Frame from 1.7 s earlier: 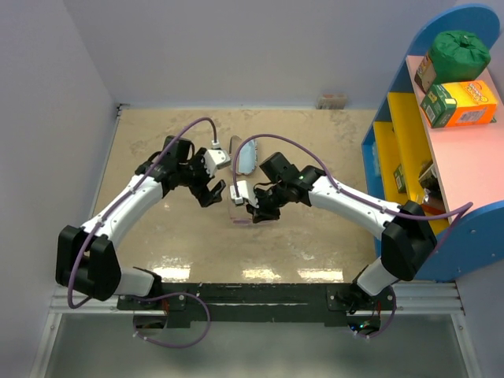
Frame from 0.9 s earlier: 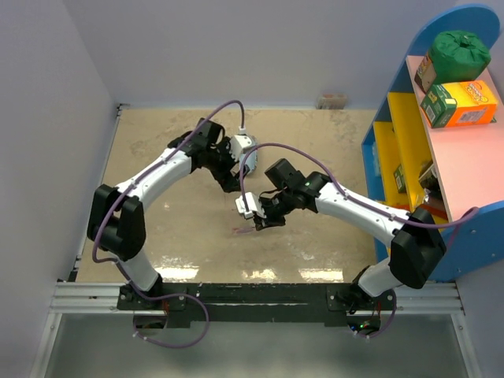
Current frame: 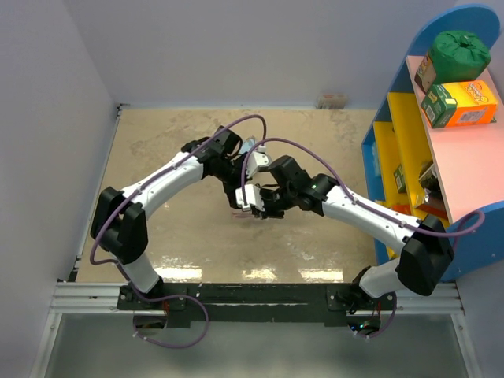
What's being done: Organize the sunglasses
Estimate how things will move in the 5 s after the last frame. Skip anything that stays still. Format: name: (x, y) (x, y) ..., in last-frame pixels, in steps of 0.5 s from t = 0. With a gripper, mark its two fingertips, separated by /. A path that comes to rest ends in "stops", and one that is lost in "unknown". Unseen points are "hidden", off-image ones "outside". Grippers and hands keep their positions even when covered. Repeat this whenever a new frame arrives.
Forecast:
pink sunglasses with purple lenses: (251, 209) (257, 198) (261, 193) (258, 202) (258, 202) (258, 202) (258, 202) (258, 203) stops
robot's left gripper: (245, 186)/(251, 208) (217, 134)/(231, 158) (204, 152)/(220, 174) (214, 158)/(229, 178) (227, 167)/(240, 188) (229, 168)/(241, 190) (228, 160)/(241, 183) (233, 165)/(245, 187) (229, 165)/(242, 186) (238, 177)/(249, 200) (244, 179)/(252, 203)
robot's right gripper: (256, 214)/(255, 214) (260, 209)/(259, 209) (264, 197)/(264, 197) (261, 208)/(261, 208) stops

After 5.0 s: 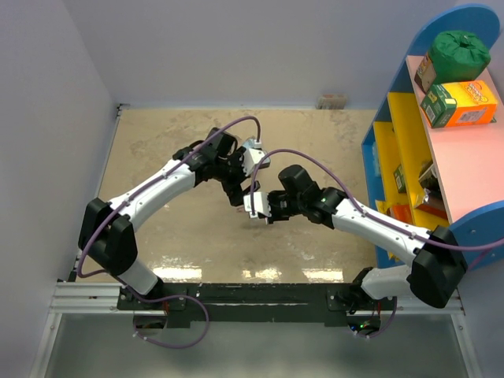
pink sunglasses with purple lenses: (257, 207) (259, 211) (260, 216) (261, 228) (262, 240) (262, 242) (260, 237) (257, 230) stops
robot's left gripper: (244, 179)/(252, 202) (220, 155)/(234, 178) (207, 151)/(223, 173) (206, 157)/(221, 180) (204, 163)/(219, 186) (203, 165)/(218, 189) (203, 166)/(218, 189) (204, 167)/(218, 190) (201, 171)/(215, 194) (195, 178)/(210, 201) (191, 182)/(207, 202)
robot's right gripper: (261, 211)/(260, 211) (260, 210)/(260, 210) (263, 216)/(263, 216) (266, 231)/(266, 230) (266, 243)/(266, 243) (266, 245)/(264, 241) (263, 239)/(260, 231) (264, 235)/(259, 221) (264, 231)/(261, 217) (264, 225)/(262, 218) (265, 222)/(265, 220)

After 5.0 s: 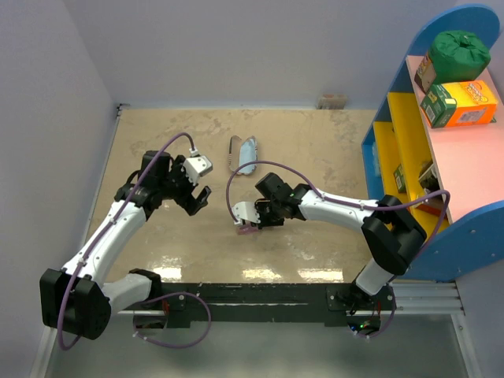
pink sunglasses with purple lenses: (256, 228) (257, 225) (259, 214) (261, 212) (260, 207) (260, 220) (263, 217) (262, 220) (258, 218) stops
robot's right gripper: (265, 222)/(265, 220) (265, 218)/(265, 217) (265, 205)/(265, 205) (263, 198)/(263, 198) (264, 201)/(264, 201) (266, 214)/(265, 213) (265, 213)/(262, 206) (270, 214)/(269, 206) (274, 221)/(274, 213) (264, 210)/(266, 202) (261, 204)/(263, 195)

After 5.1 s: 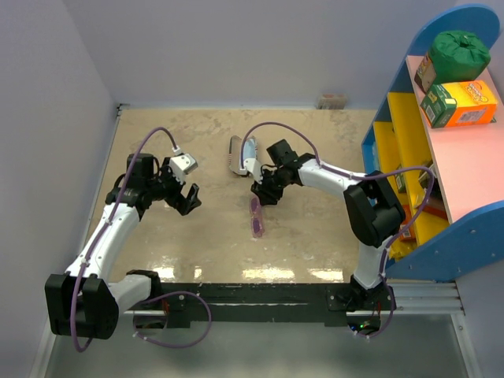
robot's right gripper: (261, 204)/(263, 195) (265, 189)/(268, 178) (268, 178)/(275, 165) (265, 195)/(271, 183) (264, 202)/(270, 193) (261, 207)/(266, 200) (253, 215)/(258, 207) (254, 213)/(256, 208) (256, 210)/(257, 209) (255, 212)/(257, 206) (249, 213)/(250, 213)

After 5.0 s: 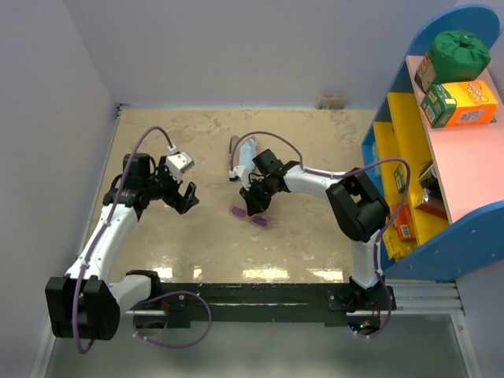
pink sunglasses with purple lenses: (250, 217) (252, 217) (252, 220) (252, 220) (252, 220) (252, 220) (251, 219) (250, 208) (251, 178) (246, 153) (241, 134)
robot's right gripper: (249, 213)/(250, 213) (250, 213)/(251, 213) (253, 206)/(253, 206) (258, 205)/(259, 201) (261, 222)/(262, 214) (261, 221)/(261, 218) (261, 220)/(261, 220) (259, 219)/(259, 218) (261, 181)/(261, 181) (254, 158)/(254, 158) (247, 143)/(248, 143)

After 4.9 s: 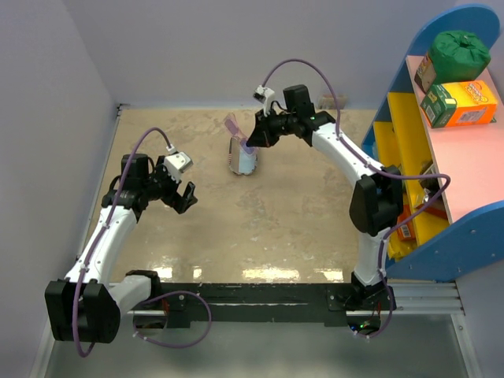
pink sunglasses with purple lenses: (241, 135) (241, 131) (245, 132) (248, 140) (242, 143) (244, 149) (247, 152) stops
robot's right gripper: (248, 144)/(248, 144) (247, 140)/(247, 140) (248, 140)/(248, 140) (248, 147)/(248, 147) (243, 150)/(243, 150) (244, 154)/(244, 154) (245, 158)/(246, 158) (248, 160)/(248, 160) stops

